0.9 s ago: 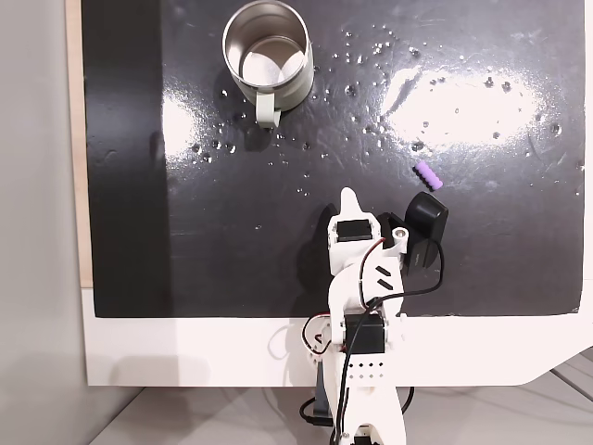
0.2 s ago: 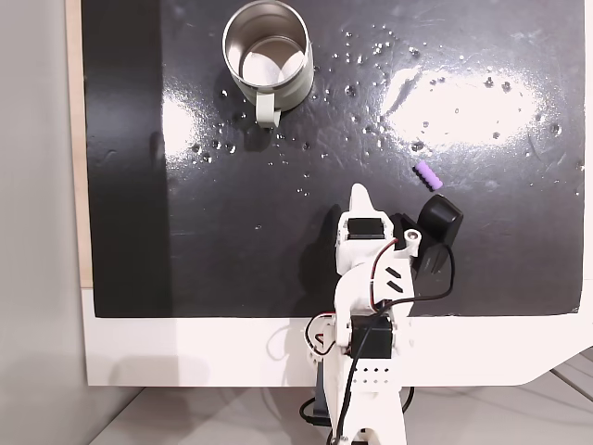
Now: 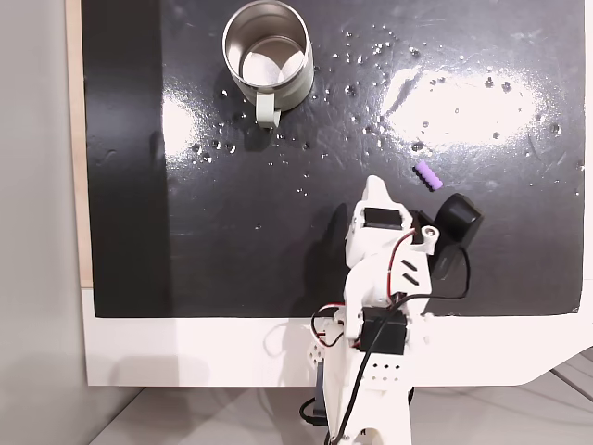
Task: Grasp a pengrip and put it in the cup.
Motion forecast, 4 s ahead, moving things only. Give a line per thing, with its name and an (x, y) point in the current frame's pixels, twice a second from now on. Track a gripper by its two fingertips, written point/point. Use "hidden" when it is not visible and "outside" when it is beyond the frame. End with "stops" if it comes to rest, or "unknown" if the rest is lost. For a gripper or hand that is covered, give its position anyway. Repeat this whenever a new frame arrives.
purple pengrip: (428, 175) hidden hidden (428, 175) (407, 153) (381, 126) (338, 87) (280, 32) hidden
gripper: (375, 188)/(376, 186) (417, 173)/(418, 170) (430, 177)/(454, 155) (425, 188)/(445, 168) (429, 182)/(429, 181) (431, 161)/(431, 160) (339, 93)/(339, 93) (286, 34)/(286, 34) (250, 39)/(250, 38)

